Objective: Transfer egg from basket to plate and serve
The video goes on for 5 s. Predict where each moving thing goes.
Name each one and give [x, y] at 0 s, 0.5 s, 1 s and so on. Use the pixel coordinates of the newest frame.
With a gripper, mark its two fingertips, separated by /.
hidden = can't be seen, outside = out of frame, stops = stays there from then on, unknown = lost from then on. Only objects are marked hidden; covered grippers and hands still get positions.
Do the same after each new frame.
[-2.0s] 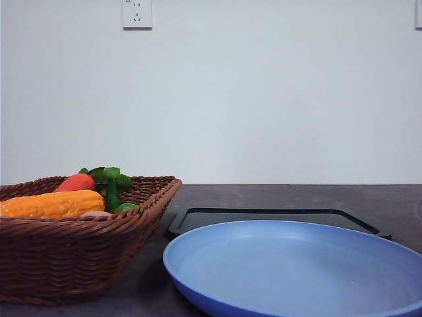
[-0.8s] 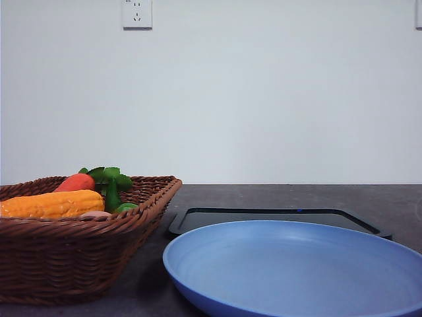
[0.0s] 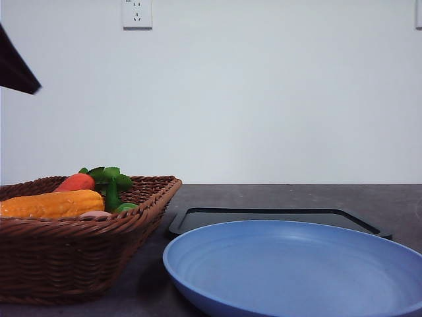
brown egg: [96, 228] [96, 228] [96, 228] [96, 228] [96, 228] [96, 228] [96, 228] [95, 228] [99, 210] [157, 141] [271, 157]
blue plate: [300, 273] [300, 273] [300, 273] [301, 273] [303, 271] [329, 217] [332, 211] [332, 211] [332, 212] [333, 217] [330, 215]
robot's left gripper: [40, 91]/[40, 91] [63, 118]/[79, 93] [70, 111]/[85, 87] [70, 111]/[85, 87] [67, 115]/[85, 87] [68, 149]/[99, 117] [79, 217]/[117, 197] [87, 253]/[115, 241] [79, 250]/[93, 246] [193, 100]/[204, 88] [279, 163]/[294, 159]
robot's right gripper: outside outside [395, 227]/[421, 246] [374, 258]/[387, 267] [384, 263]/[384, 263] [413, 208]/[413, 208] [417, 200]/[417, 200] [417, 200]/[417, 200] [417, 200]/[417, 200] outside outside

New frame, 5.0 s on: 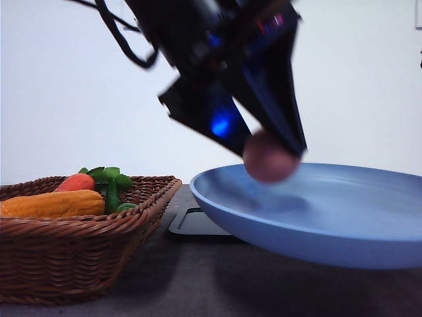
brown egg: [271, 157] [283, 163] [297, 169] [309, 181] [320, 201] [322, 209] [319, 209] [317, 209] [314, 209] [317, 209] [321, 209]
blue plate: [330, 215] [321, 203] [311, 190] [300, 189] [286, 206] [280, 213] stops
robot's left gripper: [279, 163]/[294, 159] [276, 201]/[312, 199] [261, 97]/[295, 76] outside outside outside outside [75, 87]/[75, 87] [34, 69]/[34, 69] outside outside
robot's right gripper: outside outside [407, 190]/[407, 190] [357, 185]/[357, 185] [337, 220]/[340, 222] [337, 208]/[350, 218] [376, 125]/[376, 125] [391, 63]/[391, 63] [371, 77]/[371, 77] [384, 116]/[384, 116] [384, 116]/[384, 116]

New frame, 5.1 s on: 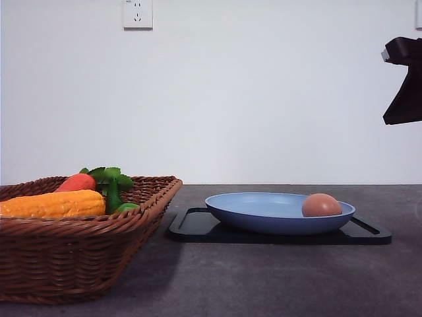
robot's right gripper: [384, 116]/[384, 116] [384, 116]/[384, 116] [384, 116]/[384, 116] [384, 116]/[384, 116] [384, 116]/[384, 116] outside outside outside stops

